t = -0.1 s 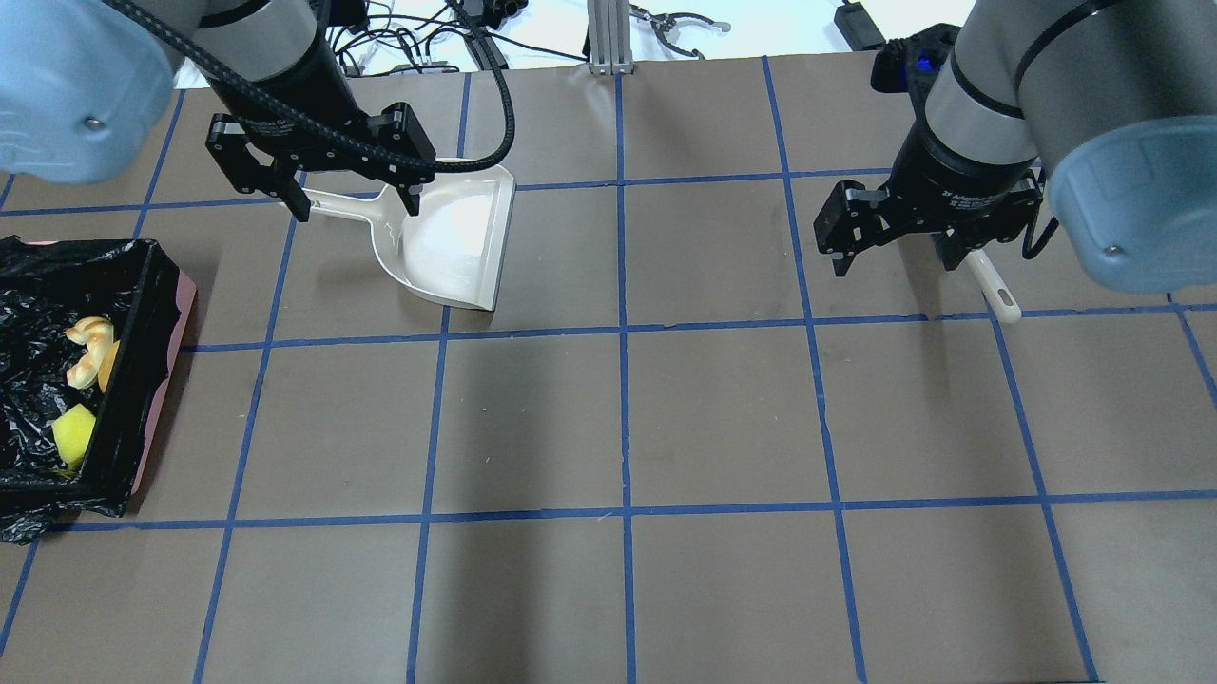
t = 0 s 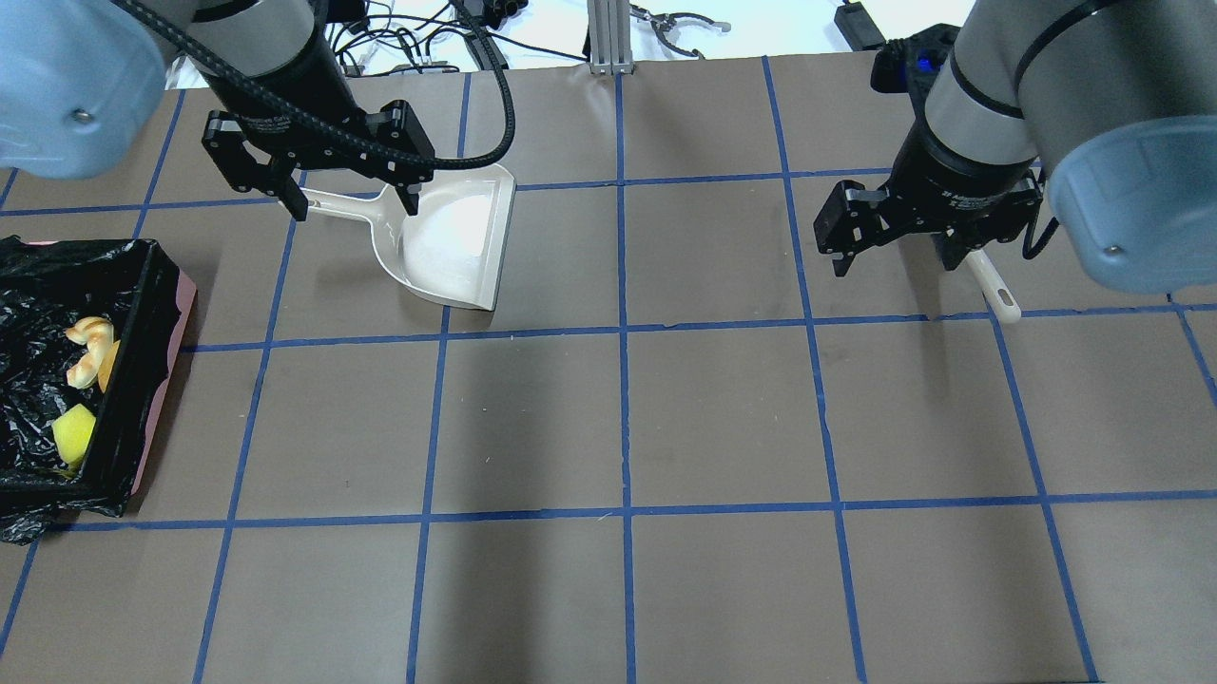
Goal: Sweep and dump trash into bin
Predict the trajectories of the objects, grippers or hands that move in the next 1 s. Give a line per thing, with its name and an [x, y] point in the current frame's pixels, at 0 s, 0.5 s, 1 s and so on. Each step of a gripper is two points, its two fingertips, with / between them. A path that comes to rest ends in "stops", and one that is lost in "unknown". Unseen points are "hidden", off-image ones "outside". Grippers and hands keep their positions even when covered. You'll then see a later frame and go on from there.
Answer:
robot's left gripper: [311, 215]/[412, 208] [315, 215]/[414, 218] [320, 191]/[416, 200]

